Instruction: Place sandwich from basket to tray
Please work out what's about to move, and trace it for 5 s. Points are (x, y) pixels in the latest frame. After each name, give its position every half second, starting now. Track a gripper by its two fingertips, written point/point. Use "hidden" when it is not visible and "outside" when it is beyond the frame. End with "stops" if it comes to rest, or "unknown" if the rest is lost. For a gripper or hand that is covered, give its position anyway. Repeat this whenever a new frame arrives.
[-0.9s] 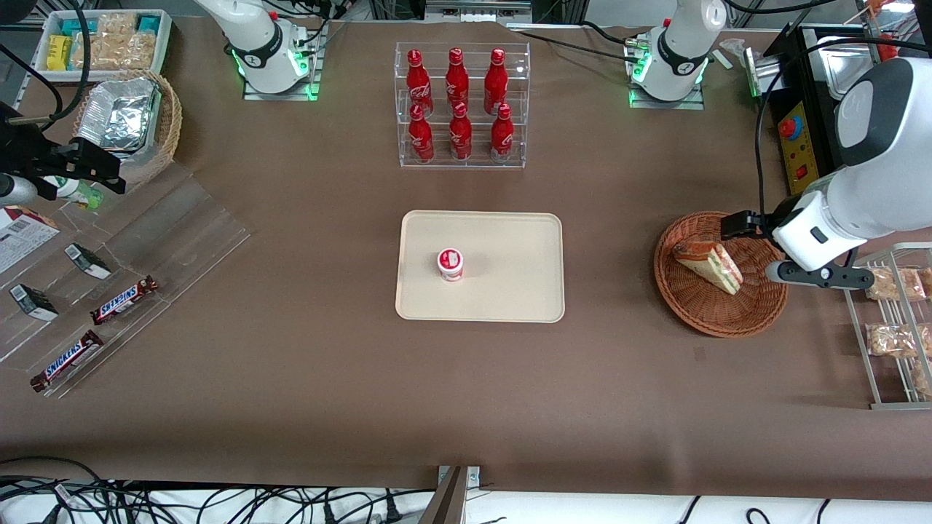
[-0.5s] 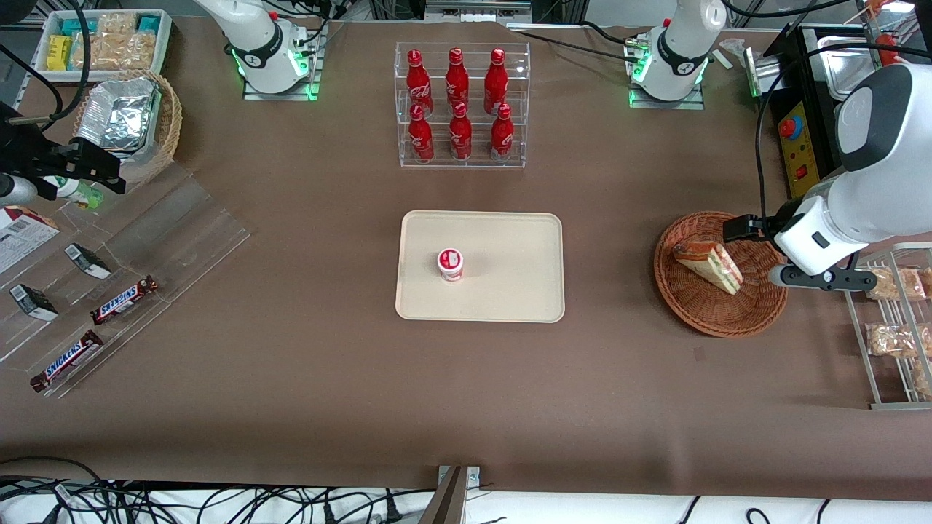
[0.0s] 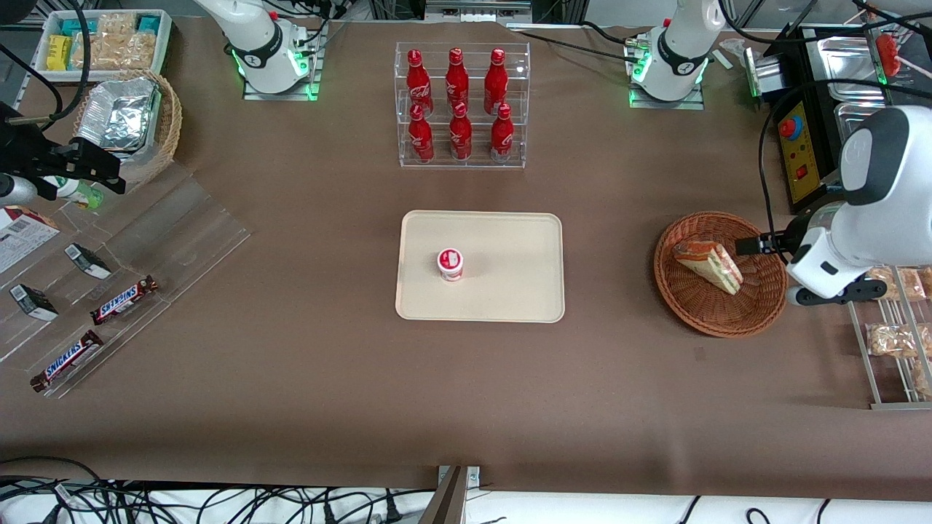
wrapped triangular sandwich: (711, 265) (711, 265) (711, 265) (711, 265) (711, 265) (711, 265) (711, 265) (713, 263) (724, 259) (681, 253) (609, 257)
gripper: (740, 247)/(789, 240) (723, 274)/(758, 246) (715, 281)/(743, 249) (708, 281)/(733, 249) (706, 280)/(729, 247) (707, 275)/(721, 252) (708, 270)/(716, 257) (709, 268)/(718, 257) (728, 261)/(741, 252) (684, 250)/(701, 244) (605, 243)/(622, 240)

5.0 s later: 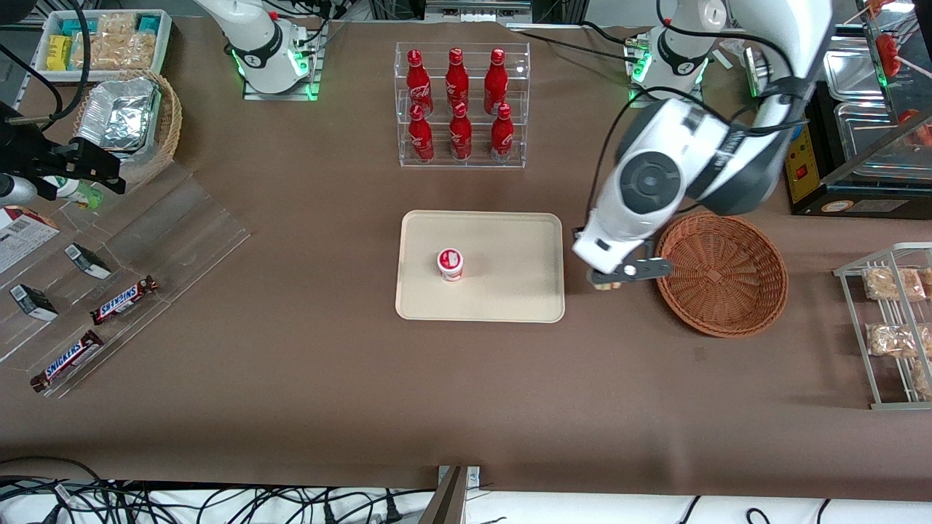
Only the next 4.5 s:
wrapped triangular sandwich: (603, 258) (558, 260) (534, 263) (528, 265) stops
gripper: (598, 242)/(615, 240) (545, 241)/(561, 240) (526, 249)/(541, 249) (516, 251)/(530, 250) (516, 256)/(531, 255) (511, 261)/(546, 258) (551, 280)/(594, 271) (574, 280)/(618, 270) (630, 273)/(679, 268) (687, 270)/(736, 270)

